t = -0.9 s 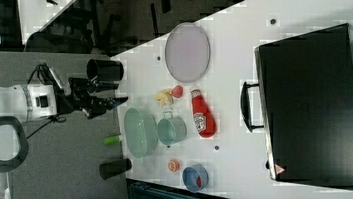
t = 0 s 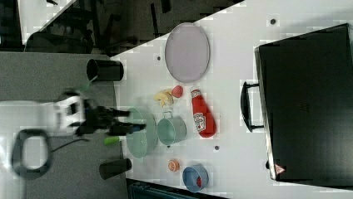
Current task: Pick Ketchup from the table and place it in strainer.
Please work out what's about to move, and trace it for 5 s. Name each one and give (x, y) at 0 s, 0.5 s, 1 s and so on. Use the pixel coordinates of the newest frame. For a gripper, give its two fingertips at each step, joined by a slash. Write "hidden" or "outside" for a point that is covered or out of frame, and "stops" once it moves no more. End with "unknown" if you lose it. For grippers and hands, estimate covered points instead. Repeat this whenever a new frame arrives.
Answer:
red ketchup bottle: (203, 114) (203, 114) (203, 114) (203, 114) (203, 114) (190, 115) (165, 117) (140, 119) (123, 122) (118, 125) (126, 128)
robot gripper: (130, 113)/(146, 126) (167, 114)/(177, 118) (186, 114)/(194, 115) (193, 115)/(201, 116) (200, 116)/(208, 117) (190, 117)/(198, 118) (165, 120)/(173, 121) (140, 122)/(148, 123) (124, 125)/(132, 126) (119, 130)/(126, 131) (113, 123)/(122, 125)

